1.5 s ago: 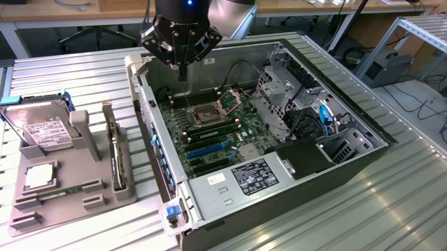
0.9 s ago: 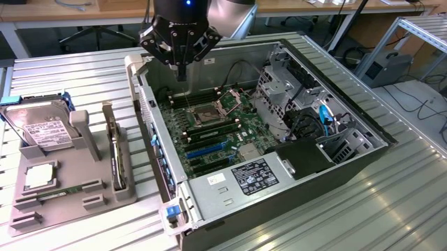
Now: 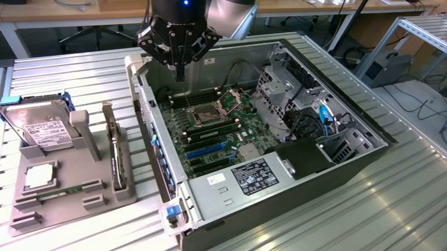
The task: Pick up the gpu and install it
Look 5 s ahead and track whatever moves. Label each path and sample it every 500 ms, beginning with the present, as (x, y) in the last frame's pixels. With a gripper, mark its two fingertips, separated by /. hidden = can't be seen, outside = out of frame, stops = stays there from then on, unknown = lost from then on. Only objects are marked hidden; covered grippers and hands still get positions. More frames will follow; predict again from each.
gripper: (179, 79)/(179, 79) (179, 79)/(178, 79) (178, 79)/(178, 79) (177, 79)/(177, 79) (177, 79)/(176, 79) (176, 79)/(176, 79) (175, 79)/(175, 79) (174, 79)/(174, 80) stops

